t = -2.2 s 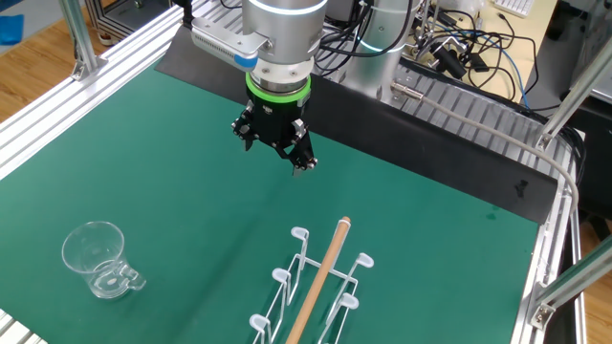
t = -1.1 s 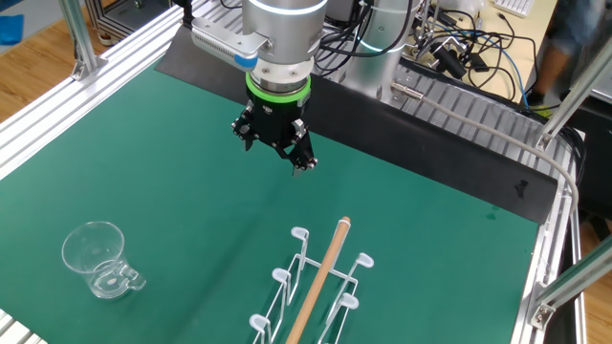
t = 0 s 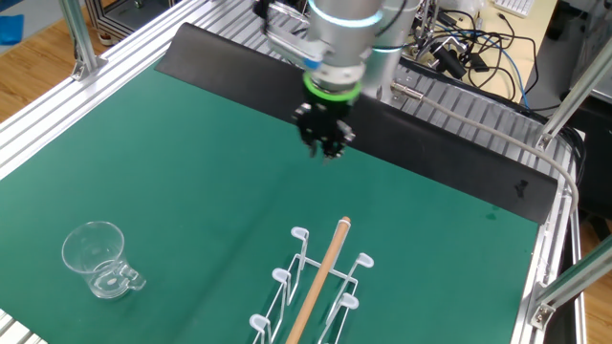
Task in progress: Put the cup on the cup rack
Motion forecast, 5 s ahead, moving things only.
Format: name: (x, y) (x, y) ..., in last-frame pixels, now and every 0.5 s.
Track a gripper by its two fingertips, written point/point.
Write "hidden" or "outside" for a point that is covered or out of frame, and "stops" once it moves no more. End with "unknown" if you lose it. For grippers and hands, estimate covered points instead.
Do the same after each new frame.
gripper: (329, 163)/(320, 158) (353, 164)/(347, 161) (355, 163)/(355, 163) (356, 156)/(356, 156) (334, 153)/(334, 153) (305, 150)/(305, 150) (297, 146)/(297, 146) (290, 144)/(290, 144) (282, 145)/(282, 145) stops

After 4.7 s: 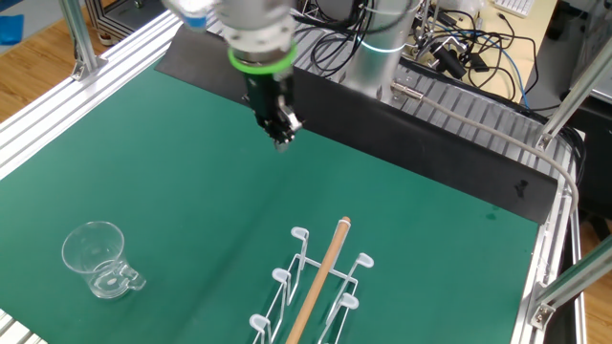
gripper: (282, 148)/(282, 148) (284, 149)/(283, 147) (273, 152)/(273, 152) (253, 163)/(253, 163) (231, 175)/(231, 175) (237, 174)/(237, 174) (240, 175)/(240, 175) stops

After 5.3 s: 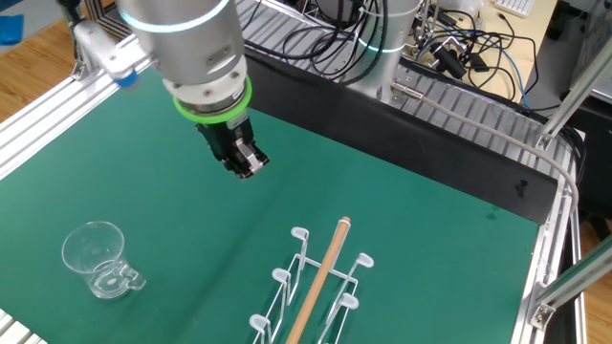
gripper: (243, 176)/(243, 176) (243, 175)/(243, 175) (243, 175)/(243, 175) (242, 177)/(241, 177) (227, 191)/(216, 178) (206, 202)/(198, 192) (192, 212)/(177, 194) (170, 220)/(154, 202) (152, 221)/(136, 205) (131, 230)/(113, 213) (128, 239)/(111, 223)

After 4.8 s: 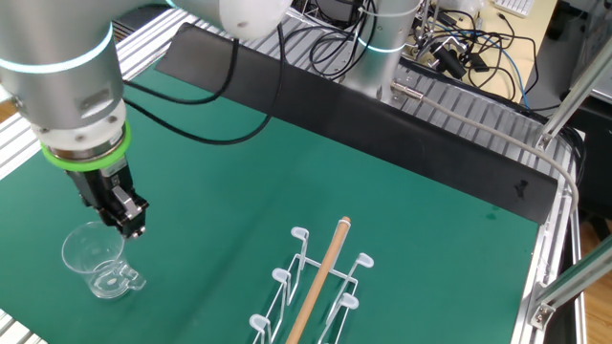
clear plastic cup with handle: (101, 261) (101, 261) (101, 261) (101, 261) (101, 261) (101, 261) (104, 256) (109, 254) (118, 252) (133, 249) (144, 247)
gripper: (128, 237)/(111, 221) (126, 245)/(110, 229) (128, 256)/(112, 241) (126, 260)/(110, 245) (127, 265)/(112, 250) (128, 268)/(112, 255) (123, 265)/(116, 259) (121, 259)/(118, 256) (123, 253)/(122, 252) (137, 249)/(136, 248) (151, 246)/(150, 245)

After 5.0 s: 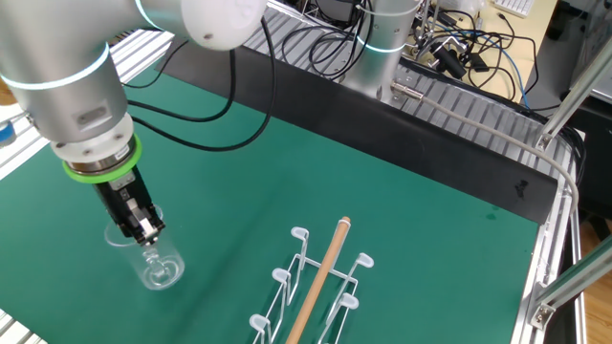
clear plastic cup with handle: (144, 247) (161, 238) (173, 231) (183, 224) (202, 214) (207, 213) (208, 215) (206, 216) (204, 218) (208, 217) (212, 217)
gripper: (149, 246)/(148, 245) (159, 241)/(158, 239) (175, 230)/(174, 229) (181, 226)/(180, 224) (198, 215)/(197, 213) (204, 213)/(203, 212) (206, 215)/(205, 214) (209, 218)/(208, 217) (207, 222)/(206, 221) (211, 219)/(210, 218) (216, 217)/(215, 216)

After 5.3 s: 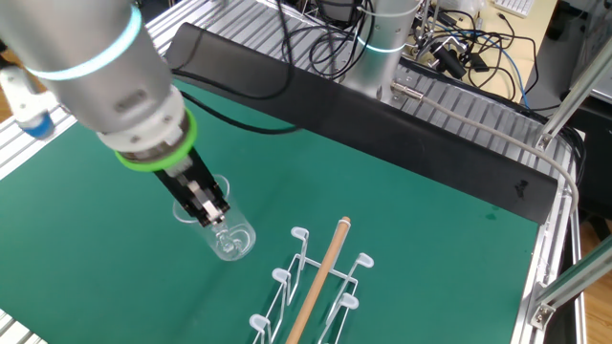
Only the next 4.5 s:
clear plastic cup with handle: (214, 217) (213, 219) (204, 222) (193, 226) (193, 228) (196, 230) (197, 232) (199, 234) (202, 236) (205, 239)
gripper: (218, 221)/(217, 220) (220, 225)/(218, 224) (211, 227)/(210, 226) (203, 230)/(202, 229) (203, 231)/(201, 230) (204, 235)/(203, 234) (205, 237)/(204, 235) (207, 237)/(206, 236) (215, 245)/(204, 229) (227, 240)/(215, 222)

